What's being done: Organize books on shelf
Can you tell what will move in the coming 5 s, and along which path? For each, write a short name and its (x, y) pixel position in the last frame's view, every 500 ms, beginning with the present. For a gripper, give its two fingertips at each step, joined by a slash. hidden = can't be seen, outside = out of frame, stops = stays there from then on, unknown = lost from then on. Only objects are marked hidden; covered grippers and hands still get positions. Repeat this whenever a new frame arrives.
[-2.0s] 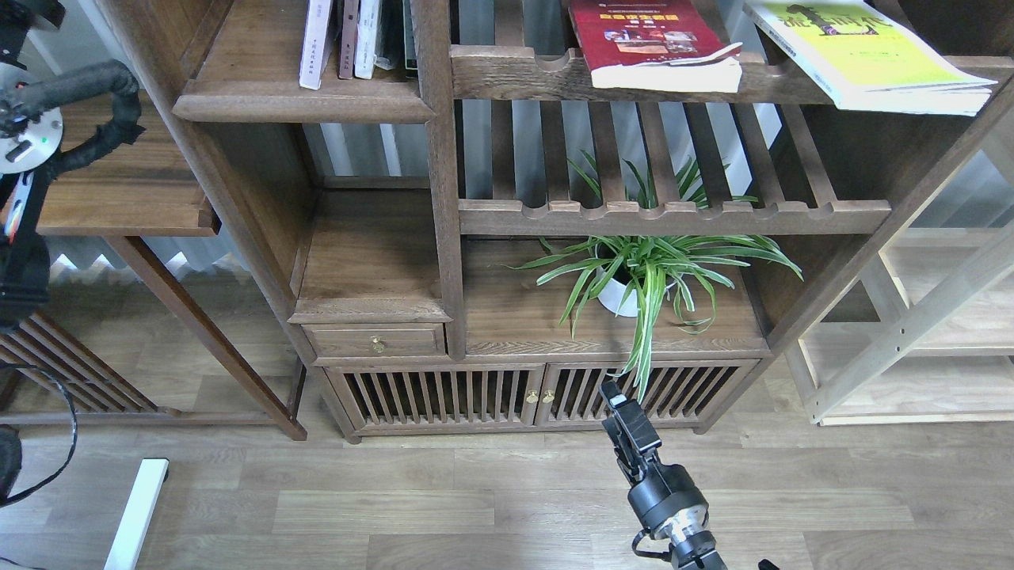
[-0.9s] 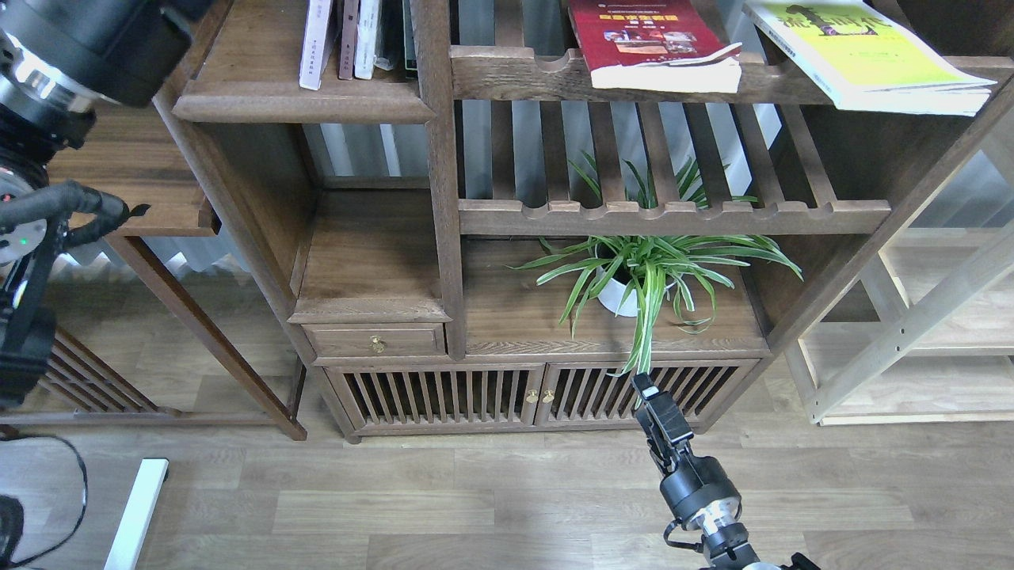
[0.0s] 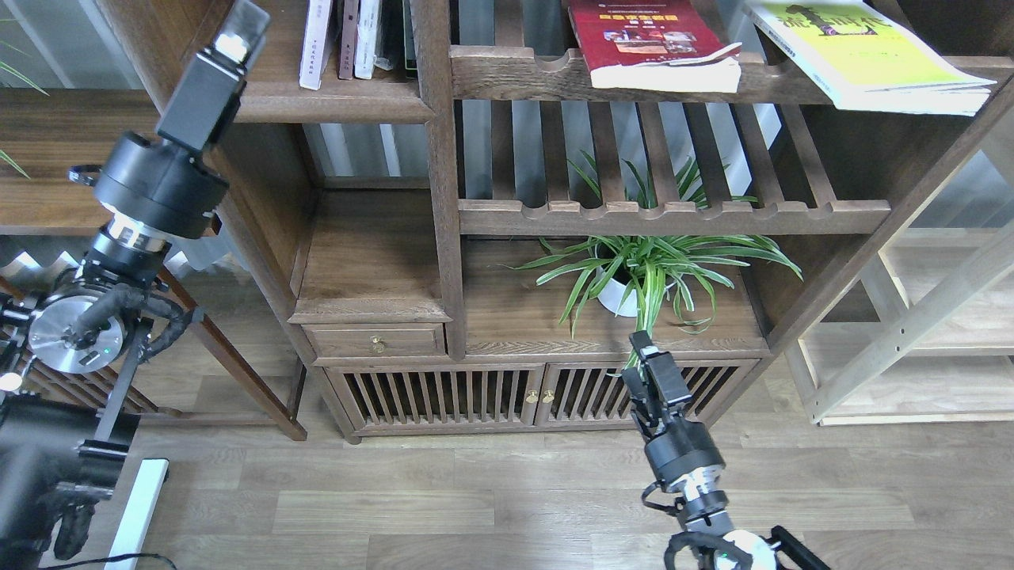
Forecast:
robot's left gripper: outside/(331, 69) (283, 167)/(350, 222) (288, 214)/(350, 267) (273, 229)/(334, 279) (273, 225)/(333, 275) (277, 205)/(336, 255) (277, 190)/(337, 242) (276, 186)/(337, 238) (273, 184)/(334, 235) stops
robot's right gripper: (658, 346)/(597, 364) (668, 344)/(606, 360) (669, 355)/(605, 370) (709, 271)/(639, 280) (841, 214)/(763, 212) (911, 149)/(822, 149) (934, 104)/(843, 105) (957, 85)/(864, 87) (942, 67)/(851, 71) (926, 57)/(877, 59) (887, 69)/(868, 72)

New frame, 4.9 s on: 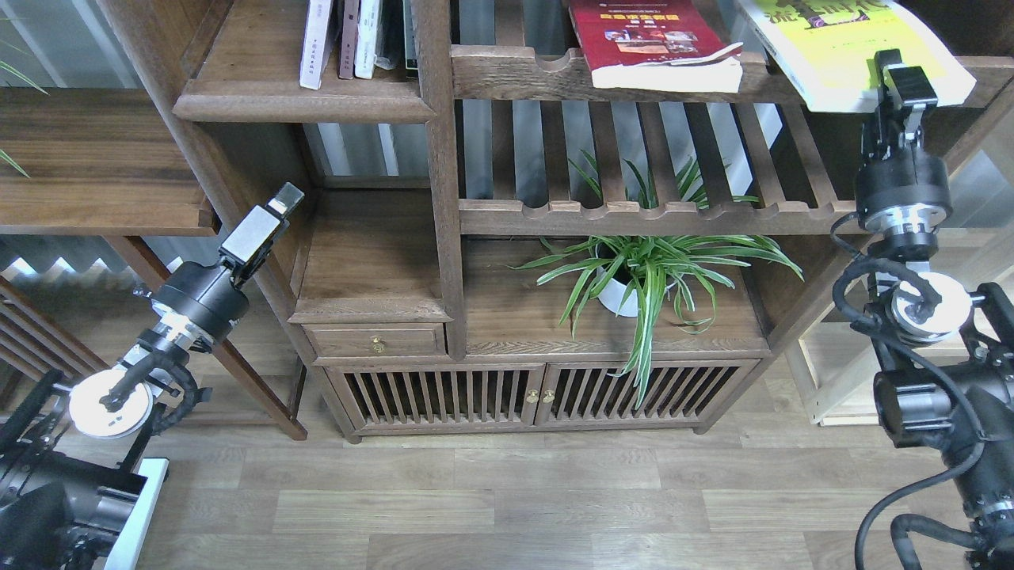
yellow-green book: (851, 41) (863, 54) (852, 107) (839, 183) (786, 239) (743, 276) (749, 257) (680, 262) (619, 271) (569, 287) (519, 306)
robot's left gripper: (269, 181)/(331, 232) (269, 181)/(331, 231) (273, 183)/(335, 233) (288, 191)/(348, 242) (317, 215)/(373, 265) (363, 245)/(413, 300) (396, 272)/(442, 329) (407, 253)/(458, 306) (421, 246)/(472, 299) (426, 265)/(473, 317) (409, 296)/(455, 343)
robot's right gripper: (889, 68)/(868, 70) (896, 93)/(890, 94) (872, 154)/(868, 155) (848, 249)/(845, 249) (822, 301)/(819, 301) (744, 316)/(741, 316) (734, 286)/(732, 287) (673, 293)/(670, 294) (617, 303)/(615, 304) (569, 321)/(567, 322) (519, 342)/(517, 344)

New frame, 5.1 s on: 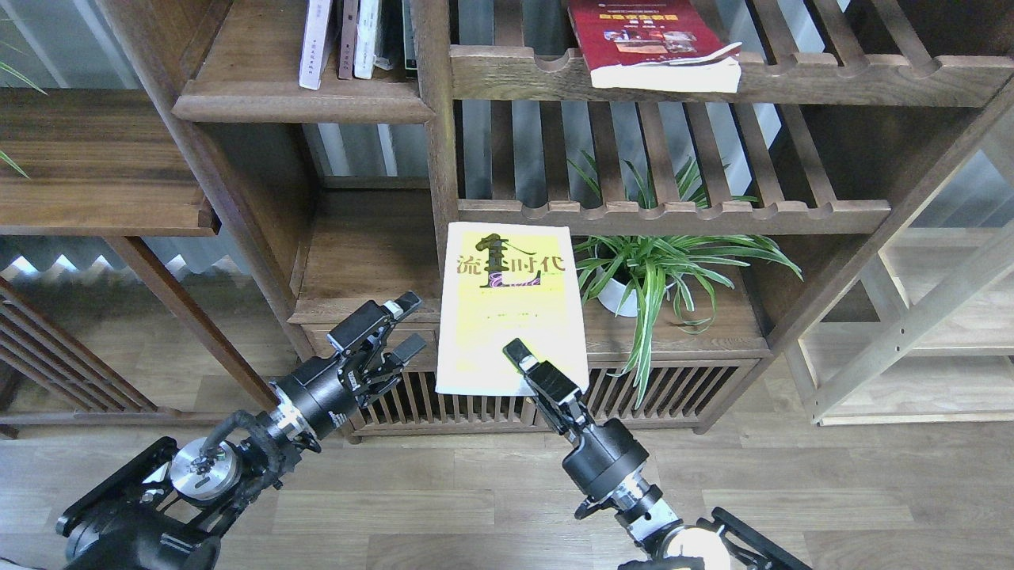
yellow-green book: (510, 309) (480, 328) (469, 344) (469, 344) (467, 346) (462, 353) (459, 352) (454, 346) (444, 349) (413, 349) (332, 306)
robot's left gripper: (408, 300)/(455, 347) (419, 300)/(465, 347) (431, 301)/(464, 335) (451, 328)/(453, 330) (442, 349)/(444, 351) (441, 370)/(449, 378) (445, 373)/(446, 374) (427, 358)/(427, 359) (426, 364)/(427, 364) (399, 373)/(399, 373) (325, 331)/(325, 331)
robot's right gripper: (512, 345)/(510, 346) (483, 365)/(481, 367) (471, 381)/(468, 383) (473, 378)/(471, 380) (483, 368)/(481, 370) (504, 349)/(502, 351) (504, 352)/(502, 354) (543, 349)/(531, 357) (583, 337)/(534, 371) (630, 317)/(570, 350) (648, 321)/(588, 351)

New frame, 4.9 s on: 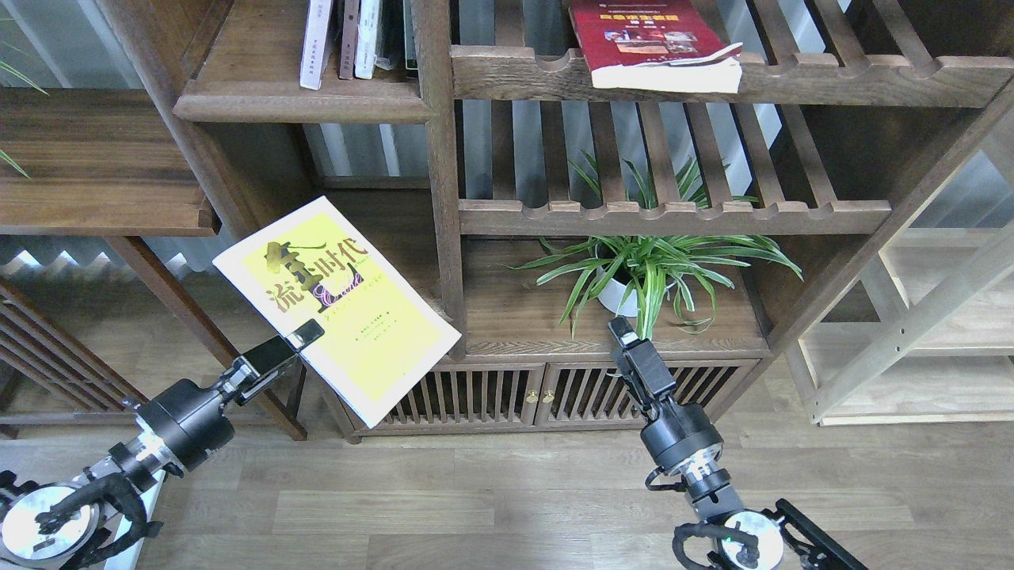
yellow-green book: (336, 309) (312, 293) (255, 271) (192, 243) (112, 190) (95, 90) (100, 33) (123, 1) (136, 0) (97, 0) (125, 0)
robot's left gripper: (329, 333)/(329, 333) (302, 324)/(303, 325) (254, 309)/(255, 311) (186, 281)/(187, 282) (114, 238)/(114, 238) (77, 130)/(78, 131) (70, 57)/(71, 59) (95, 11)/(96, 12) (95, 6)/(97, 8) (60, 13)/(62, 15) outside
robot's right gripper: (647, 321)/(587, 351) (649, 318)/(590, 348) (646, 316)/(587, 346) (642, 314)/(583, 344) (633, 313)/(574, 344) (631, 312)/(572, 343) (631, 308)/(572, 339) (633, 306)/(574, 337) (634, 302)/(575, 332) stops

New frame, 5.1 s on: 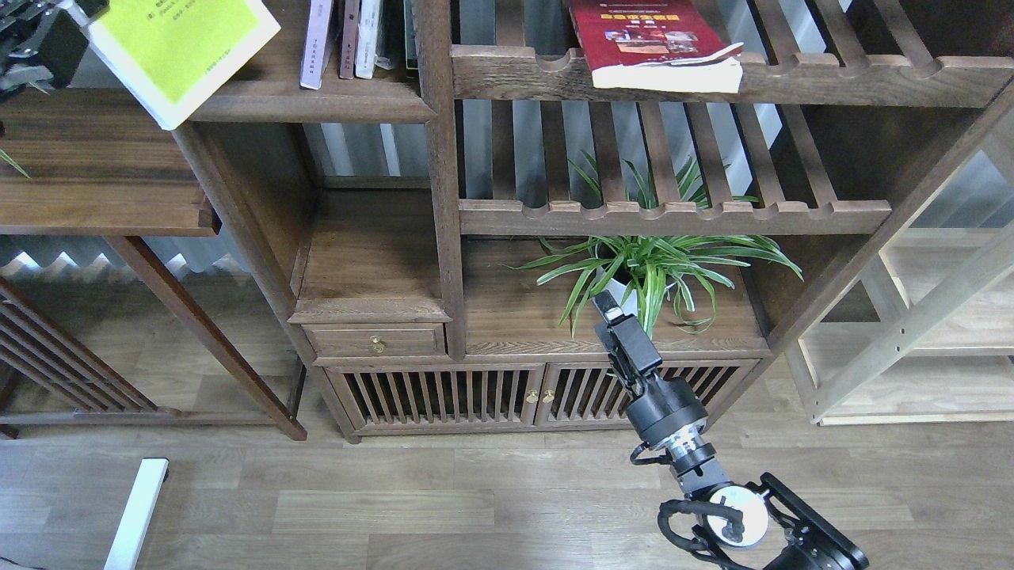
yellow-green book: (130, 0) (194, 0) (235, 0) (261, 0) (278, 1) (284, 5) (290, 11) stops
robot's left gripper: outside outside outside outside outside outside/(279, 7) outside outside outside outside outside
robot's right gripper: (631, 294)/(571, 326) (635, 299)/(574, 330) (639, 303)/(578, 334) (652, 315)/(591, 344) (670, 339)/(608, 366) (669, 339)/(607, 365) (670, 336)/(608, 363) (670, 333)/(608, 360) (669, 325)/(607, 352) (662, 294)/(599, 322) (655, 293)/(592, 318)

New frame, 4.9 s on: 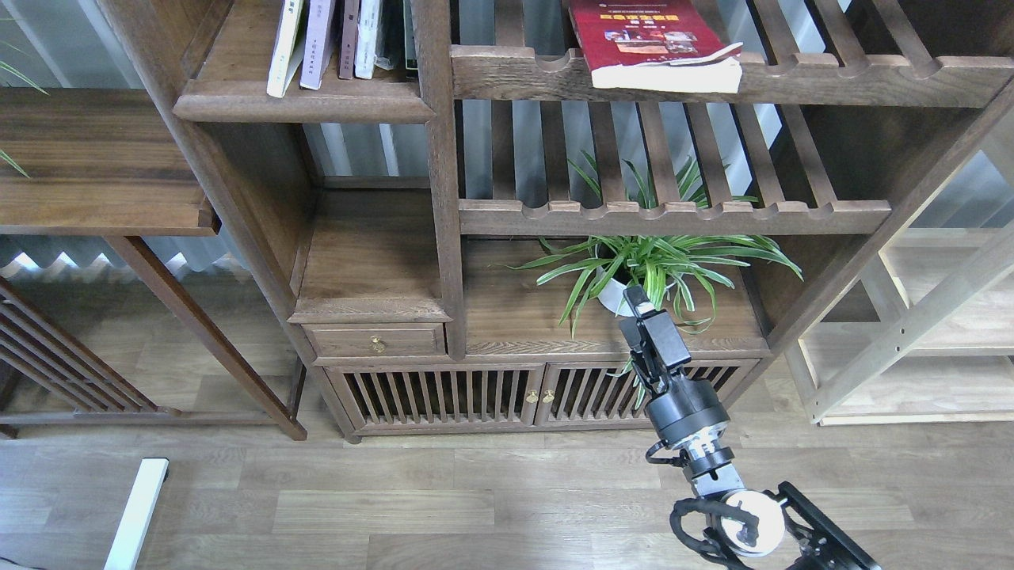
robot's left gripper: outside outside outside/(238, 57) (265, 136)/(327, 201) (300, 220)/(351, 272) (307, 234)/(355, 286) stops
robot's right gripper: (659, 293)/(596, 318) (648, 290)/(583, 312) (644, 264)/(578, 287) (663, 242)/(595, 263) (705, 174)/(632, 189) (693, 127)/(616, 146) (675, 87)/(596, 111) (690, 59)/(609, 81) (691, 43)/(610, 65) (680, 28)/(616, 46) (676, 31)/(643, 39)

